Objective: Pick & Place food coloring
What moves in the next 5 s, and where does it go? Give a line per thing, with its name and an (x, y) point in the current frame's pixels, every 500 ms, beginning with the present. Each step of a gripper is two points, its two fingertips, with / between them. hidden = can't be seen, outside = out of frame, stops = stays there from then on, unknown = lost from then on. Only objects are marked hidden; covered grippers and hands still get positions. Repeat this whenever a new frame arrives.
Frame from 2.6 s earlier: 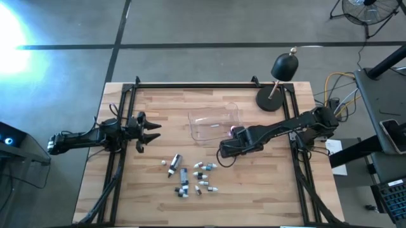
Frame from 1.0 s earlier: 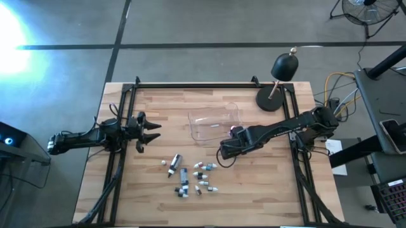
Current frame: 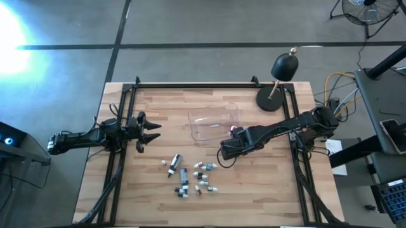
robot's right gripper: (235, 151)/(240, 150) (230, 150)/(234, 149) (225, 123)/(229, 121) (228, 113)/(232, 112) (228, 118)/(232, 117) (230, 121)/(236, 121) (229, 116)/(237, 115) (219, 112)/(227, 107) (216, 121)/(225, 115) (215, 133)/(224, 128) (222, 159)/(230, 154)

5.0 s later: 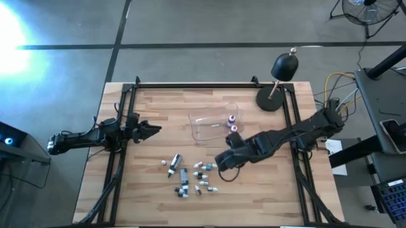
black-tipped food coloring bottle: (174, 165) (174, 165) (174, 165) (174, 165) (174, 165) (174, 165) (174, 165) (174, 165) hidden (124, 192) (122, 192)
robot's left gripper: (161, 129)/(161, 131) (162, 129)/(162, 128) (162, 139)/(165, 140) (165, 156)/(170, 159) (167, 171)/(172, 174) (171, 171)/(177, 174) (172, 170)/(178, 172) (174, 170)/(177, 171) (160, 178)/(162, 179) (125, 194)/(127, 196) (119, 194)/(121, 197)
robot's right gripper: (222, 159)/(230, 154) (242, 181)/(250, 176) (249, 189)/(257, 184) (249, 188)/(256, 182) (250, 187)/(257, 181) stops

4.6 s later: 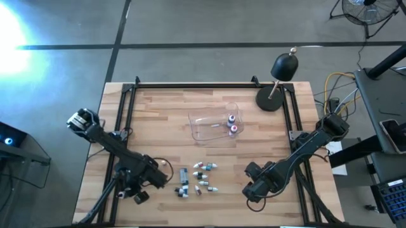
robot's left gripper: (122, 194)/(124, 197) (120, 194)/(121, 197) (123, 194)/(126, 199) (128, 192)/(130, 197) (131, 192)/(133, 197) (131, 191)/(133, 196) (132, 188)/(135, 197) (138, 182)/(141, 191) (130, 184)/(136, 191) (131, 188)/(130, 198) (132, 190)/(130, 201)

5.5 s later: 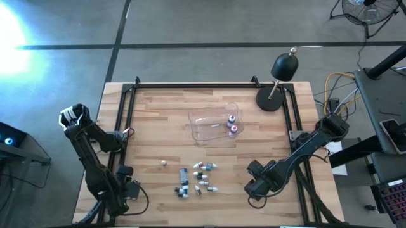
robot's left gripper: (129, 190)/(126, 200) (129, 193)/(128, 201) (130, 195)/(129, 202) (130, 195)/(130, 200) (130, 188)/(130, 192) (152, 162)/(154, 165) (176, 113)/(178, 116) (195, 114)/(195, 117) stops
robot's right gripper: (254, 184)/(260, 177) (254, 184)/(260, 177) (254, 184)/(260, 177) (254, 184)/(261, 177) (254, 183)/(260, 177) (252, 182)/(258, 176) (251, 177)/(258, 170) (250, 173)/(258, 168) (250, 170)/(258, 167) stops

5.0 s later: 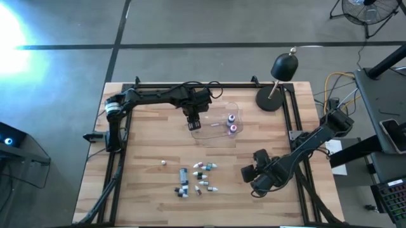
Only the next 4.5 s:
robot's left gripper: (194, 113)/(195, 117) (194, 106)/(195, 113) (186, 115)/(186, 122) (159, 150)/(160, 157) (161, 159)/(162, 166) (165, 161)/(166, 167) (168, 161)/(169, 167) (166, 162)/(166, 165) (179, 152)/(180, 154) (205, 111)/(206, 114)

